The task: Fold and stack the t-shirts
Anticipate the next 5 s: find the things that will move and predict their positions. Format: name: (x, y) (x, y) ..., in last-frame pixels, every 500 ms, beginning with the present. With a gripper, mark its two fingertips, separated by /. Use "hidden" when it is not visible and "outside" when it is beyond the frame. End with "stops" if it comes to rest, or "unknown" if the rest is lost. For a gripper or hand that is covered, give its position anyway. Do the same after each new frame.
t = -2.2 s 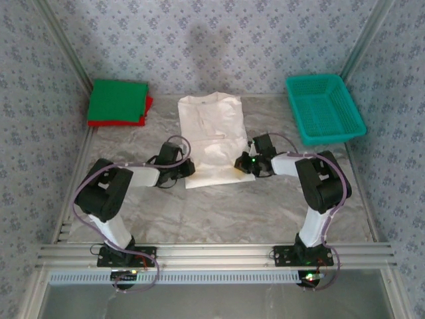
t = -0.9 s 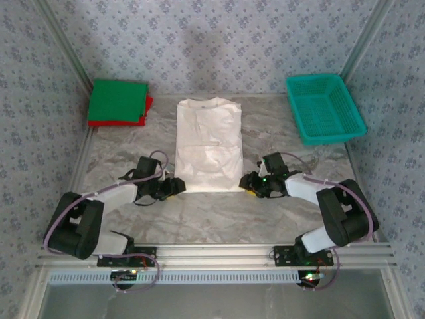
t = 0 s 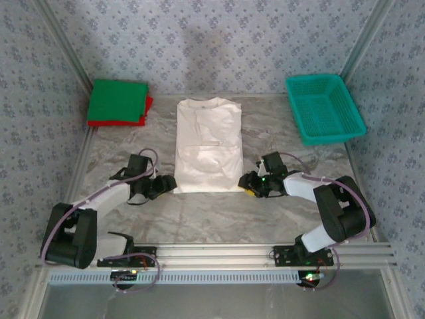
white t-shirt: (209, 146) (209, 146) (209, 146) (209, 146) (209, 146) (209, 146) (209, 146) (209, 146) (210, 145) (211, 150) (213, 160)
robot's left gripper: (166, 191)/(176, 186) (169, 194)/(178, 189) (171, 192)/(179, 188) (176, 191)/(184, 187) (173, 191)/(181, 188) (174, 192)/(182, 189) (181, 189)/(182, 188) (182, 186)/(182, 186) (182, 184)/(182, 184) (176, 203)/(176, 203) (175, 203)/(175, 203)
robot's right gripper: (238, 186)/(245, 190) (238, 186)/(245, 190) (238, 186)/(245, 190) (238, 186)/(245, 190) (238, 186)/(245, 190) (238, 186)/(245, 190) (238, 186)/(245, 190) (238, 186)/(243, 190) (234, 182)/(234, 182) (245, 199)/(245, 199) (248, 199)/(249, 199)

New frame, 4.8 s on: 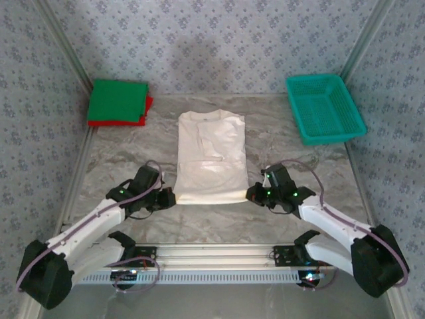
white t-shirt: (212, 159) (214, 163) (215, 150) (215, 142) (214, 136) (214, 135) (214, 136) (213, 144) (213, 151) (214, 149) (215, 147)
robot's left gripper: (174, 201)/(174, 201) (176, 204)/(176, 204) (184, 174)/(184, 174) (182, 143)/(182, 143) (175, 114)/(182, 113) (180, 125)/(187, 124) (195, 151)/(199, 150) (191, 157)/(196, 156) (178, 141)/(188, 138) (187, 153)/(198, 150) (200, 147)/(200, 147)
robot's right gripper: (247, 196)/(247, 196) (250, 202)/(250, 202) (250, 172)/(250, 172) (245, 141)/(245, 141) (233, 104)/(240, 107) (236, 120)/(238, 121) (229, 136)/(229, 136) (230, 154)/(230, 155) (234, 157)/(234, 157) (234, 152)/(234, 152) (234, 150)/(235, 150)

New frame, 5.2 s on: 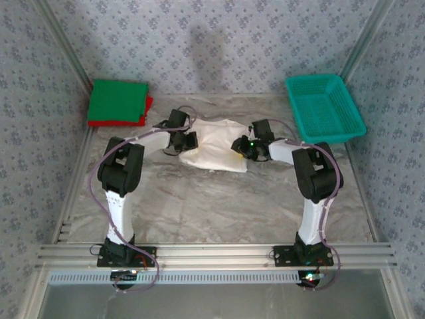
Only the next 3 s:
white t-shirt: (215, 146) (190, 125) (161, 101) (136, 91) (125, 95) (122, 98) (122, 98)
robot's left gripper: (194, 145)/(195, 145) (168, 109)/(169, 109) (146, 87)/(146, 87) (124, 73)/(124, 74) (84, 87)/(102, 88) (58, 108)/(82, 98) (119, 158)/(142, 155)
robot's right gripper: (233, 148)/(237, 150) (248, 127)/(254, 131) (253, 135)/(259, 139) (253, 139)/(259, 142) (252, 140)/(258, 144) (253, 139)/(262, 143) (286, 152)/(310, 156)

